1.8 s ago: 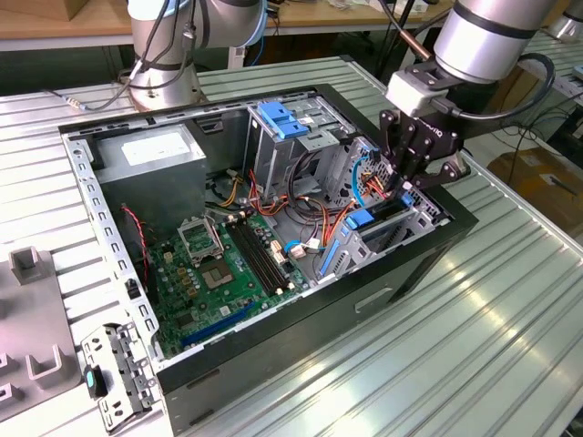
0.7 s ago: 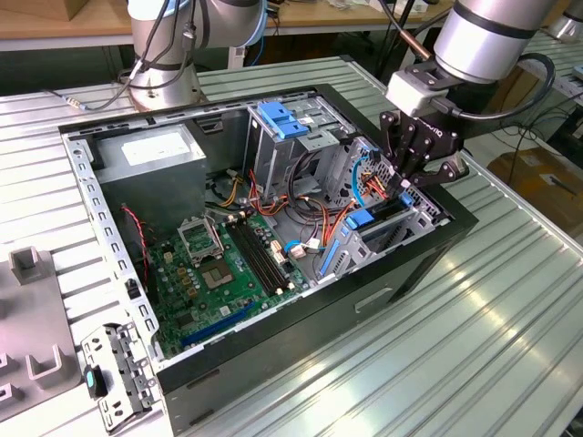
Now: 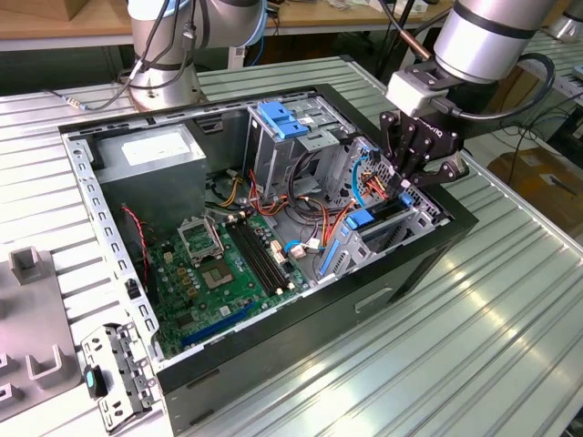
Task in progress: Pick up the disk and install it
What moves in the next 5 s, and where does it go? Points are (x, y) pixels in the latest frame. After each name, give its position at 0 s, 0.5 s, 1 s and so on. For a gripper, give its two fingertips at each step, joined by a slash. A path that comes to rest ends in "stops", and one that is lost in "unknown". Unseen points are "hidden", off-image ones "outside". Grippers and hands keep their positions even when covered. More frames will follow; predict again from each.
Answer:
gripper: (396, 191)/(397, 191) (396, 191)/(396, 191) (390, 193)/(390, 194) (393, 187)/(393, 187) (400, 173)/(400, 174) (404, 166)/(404, 166) (402, 164)/(402, 164) (397, 159)/(397, 159) (395, 158)/(395, 158) (394, 158)/(394, 158) (386, 150)/(387, 151)

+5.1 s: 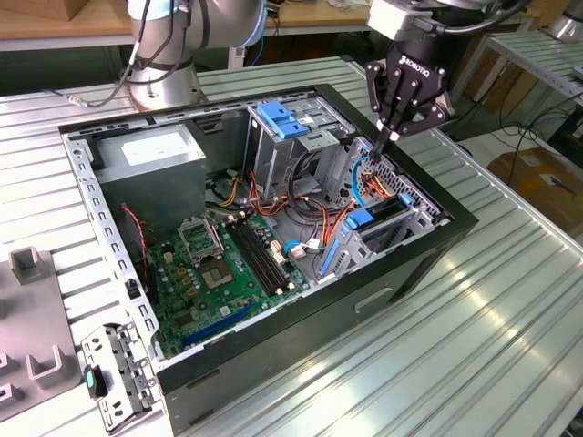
gripper: (385, 150)/(385, 150) (379, 146)/(379, 146) (377, 145)/(377, 145) (380, 146)/(380, 147) (377, 147)/(387, 153) (376, 150)/(387, 157) (376, 156)/(387, 163) (379, 162)/(383, 164) (381, 163)/(384, 165) (381, 166)/(384, 167) (375, 168)/(378, 170)

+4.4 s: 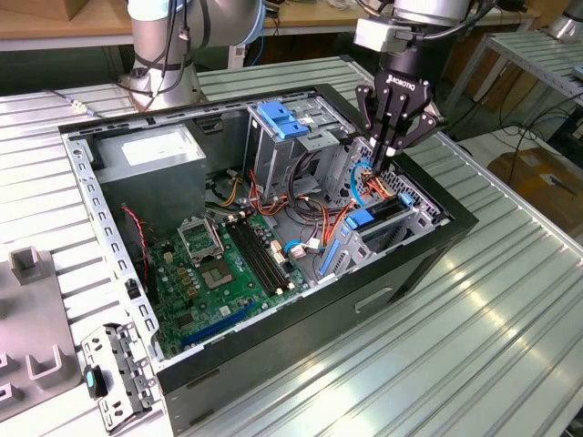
gripper: (381, 165)/(384, 167) (376, 168)/(379, 170) (373, 169)/(376, 171) (373, 169)/(376, 171) (373, 169)/(376, 171) (378, 175)/(381, 177) (385, 182)/(388, 185) stops

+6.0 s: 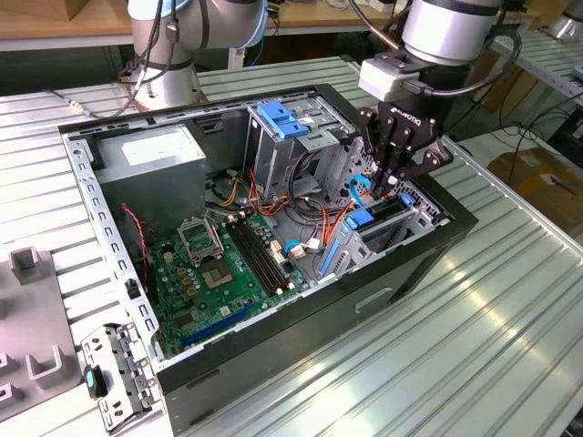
gripper: (382, 188)/(385, 191) (383, 190)/(387, 193) (383, 190)/(386, 193) (386, 194)/(389, 197) (386, 196)/(389, 199) (386, 196)/(390, 199) (386, 196)/(389, 198) (386, 195)/(389, 198) (385, 197)/(388, 200) stops

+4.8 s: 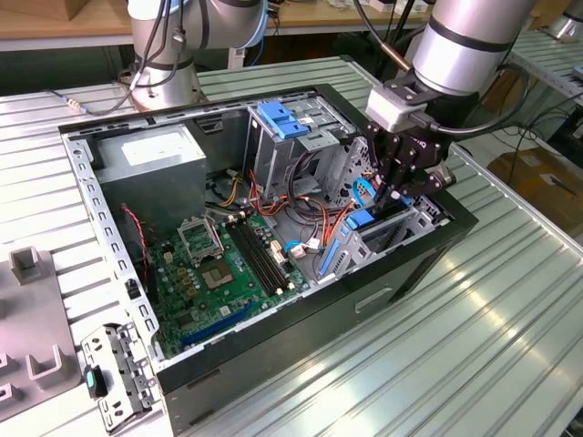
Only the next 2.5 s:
gripper: (384, 200)/(387, 202) (384, 200)/(387, 203) (383, 196)/(390, 203) (388, 189)/(395, 196) (390, 186)/(397, 192) (393, 189)/(393, 189)

